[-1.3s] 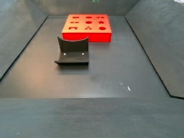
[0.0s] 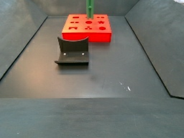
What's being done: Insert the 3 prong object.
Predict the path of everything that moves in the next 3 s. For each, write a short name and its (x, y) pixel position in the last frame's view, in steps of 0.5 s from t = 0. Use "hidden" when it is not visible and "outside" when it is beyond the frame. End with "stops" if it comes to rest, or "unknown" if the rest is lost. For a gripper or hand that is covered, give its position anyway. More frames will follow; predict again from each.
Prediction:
green three-prong peg: (90, 5) (89, 6) (88, 8) (88, 9) (88, 11) (88, 15) (88, 18)

